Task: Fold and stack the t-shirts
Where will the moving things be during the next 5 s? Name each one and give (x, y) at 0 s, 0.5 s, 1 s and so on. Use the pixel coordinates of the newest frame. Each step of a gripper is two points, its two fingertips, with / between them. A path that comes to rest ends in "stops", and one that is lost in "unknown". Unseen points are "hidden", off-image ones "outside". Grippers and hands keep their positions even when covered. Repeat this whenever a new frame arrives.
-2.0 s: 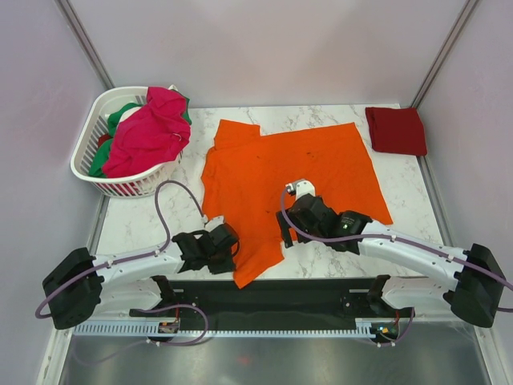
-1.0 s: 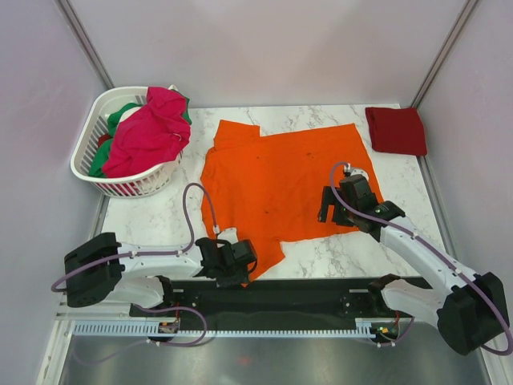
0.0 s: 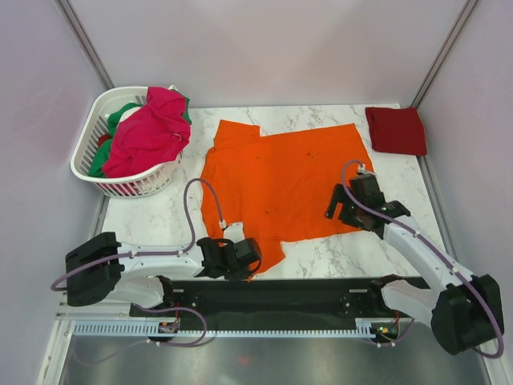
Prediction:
orange t-shirt: (286, 190) (286, 190) (286, 190) (286, 190) (284, 191) (282, 191) (283, 182) (284, 174) stops
robot's left gripper: (247, 274)/(247, 274) (241, 268)/(241, 268) (237, 269)/(237, 269) (236, 269)/(236, 269) (234, 264)/(234, 264) (224, 255)/(224, 255) (227, 217)/(227, 217) (229, 177)/(229, 177) (222, 161)/(232, 161) (203, 160)/(220, 159) (198, 213)/(218, 209)
robot's right gripper: (327, 213)/(351, 221) (382, 219)/(396, 240) (386, 213)/(395, 229) (383, 219)/(383, 220) (378, 224)/(378, 224) (378, 221)/(378, 221) (386, 189)/(386, 189) (374, 170)/(374, 170) (370, 167)/(376, 179) (381, 143)/(396, 163) (362, 179)/(379, 197)

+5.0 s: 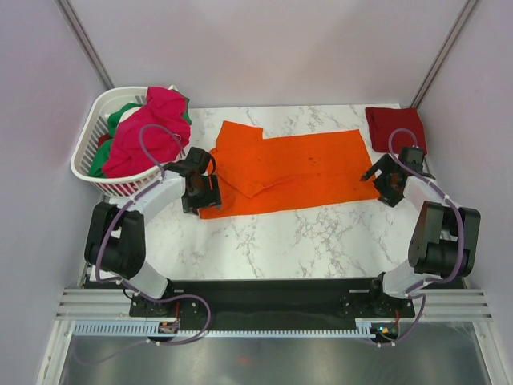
orange t-shirt: (285, 172) (285, 172) (290, 179) (289, 188) stops
robot's left gripper: (198, 213)/(218, 208) (200, 214)/(215, 210) (206, 212)/(206, 212) (194, 234)/(213, 226) (182, 209)/(204, 204) (188, 211)/(202, 206) (214, 212)/(214, 212) (213, 217)/(213, 217) (213, 216)/(213, 216) (208, 216)/(216, 213) (211, 207)/(217, 204)
robot's right gripper: (363, 180)/(379, 198) (370, 184)/(380, 196) (378, 204)/(378, 204) (385, 191)/(400, 213) (255, 191)/(273, 193) (231, 200)/(238, 200) (236, 209)/(236, 209) (244, 201)/(244, 201) (256, 178)/(260, 178) (275, 161)/(296, 160) (311, 197)/(328, 203)

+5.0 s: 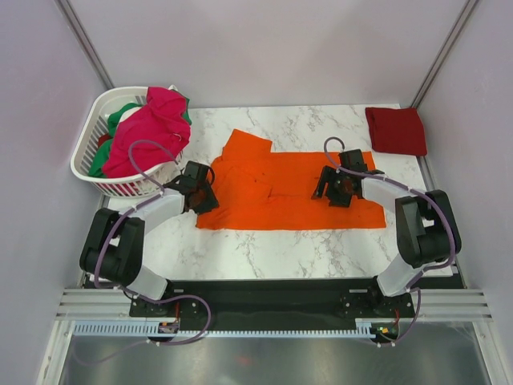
orange t-shirt: (289, 188) (292, 199) (293, 209) stops
robot's left gripper: (211, 208)/(217, 205) (208, 225)/(214, 222) (206, 220)/(220, 213) (233, 136)/(252, 132) (235, 148)/(251, 144) (238, 153)/(250, 150) (250, 154)/(250, 154) (245, 152)/(245, 152) (245, 156)/(245, 156) stops
robot's right gripper: (312, 197)/(329, 204) (318, 211)/(336, 218) (323, 206)/(343, 215) (322, 193)/(343, 201) (321, 203)/(342, 209) (320, 206)/(342, 212) (323, 206)/(344, 213) (350, 158)/(369, 171) (369, 169)/(385, 181) (376, 168)/(387, 178) (375, 173)/(375, 173)

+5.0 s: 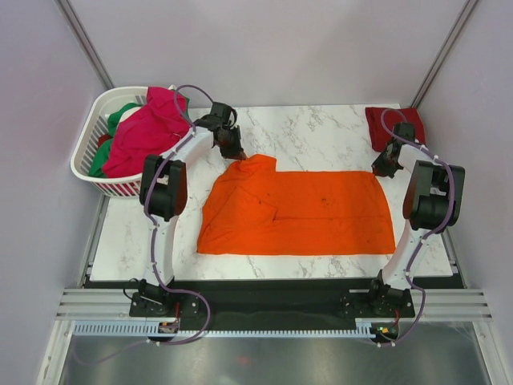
orange t-shirt: (293, 211) (294, 210) (295, 216) (296, 225) (295, 227) (295, 229) (294, 226) (288, 212) (274, 216) stops
robot's left gripper: (245, 159)/(245, 159) (236, 153)/(236, 153) (231, 176)/(231, 176) (223, 209)/(223, 209) (218, 224)/(220, 224) (207, 225)/(228, 226) (211, 230)/(228, 231) (238, 172)/(253, 173) (247, 137)/(269, 141) (226, 114)/(253, 117) (217, 210)/(241, 213)
robot's right gripper: (375, 173)/(375, 173) (380, 164)/(380, 164) (380, 181)/(380, 181) (387, 196)/(387, 196) (381, 215)/(391, 224) (382, 185)/(401, 205) (334, 211)/(350, 220) (289, 232)/(306, 236) (241, 241)/(267, 238) (282, 167)/(308, 170) (254, 160)/(275, 161)

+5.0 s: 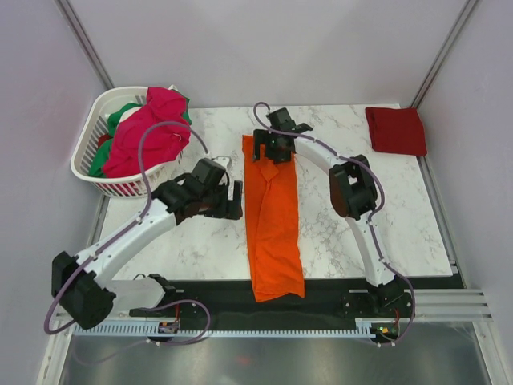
orange t-shirt: (273, 217) (273, 208) (273, 198) (273, 197) (273, 197) (273, 197) (273, 197) (273, 197) (273, 197) (272, 188) (271, 174)
robot's left gripper: (217, 210)/(241, 213) (215, 220)/(238, 220) (220, 219)/(243, 220) (232, 251)/(250, 253) (246, 267)/(260, 268) (252, 269)/(264, 270) (253, 271)/(261, 272) (255, 272)/(255, 272) (252, 272)/(252, 272) (261, 252)/(261, 252) (251, 211)/(251, 211)
robot's right gripper: (254, 160)/(275, 161) (257, 127)/(274, 133) (253, 96)/(270, 99) (316, 132)/(336, 133) (310, 247)/(325, 250) (297, 270)/(311, 272) (295, 264)/(302, 265) (301, 266)/(301, 266) (303, 266)/(303, 266) (298, 237)/(298, 237) (299, 200)/(299, 200)

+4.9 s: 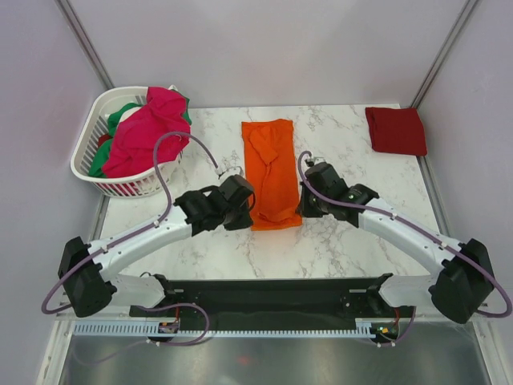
orange t-shirt: (271, 175) (271, 170) (270, 170) (270, 169) (270, 169) (270, 169) (271, 170) (272, 177) (268, 193) (266, 183) (265, 183)
robot's left gripper: (251, 223)/(251, 223) (251, 187)/(251, 187) (242, 167)/(257, 165) (233, 159)/(251, 157) (232, 212)/(251, 212) (240, 219)/(259, 218) (246, 215)/(255, 215) (251, 220)/(251, 220) (250, 231)/(250, 231) (249, 189)/(249, 189) (247, 169)/(248, 169)
robot's right gripper: (298, 211)/(298, 211) (296, 183)/(296, 183) (282, 164)/(305, 166) (296, 172)/(319, 175) (291, 206)/(305, 208) (296, 209)/(296, 209) (294, 213)/(294, 213) (295, 218)/(295, 218) (295, 224)/(295, 224) (293, 182)/(293, 182) (291, 165)/(291, 165)

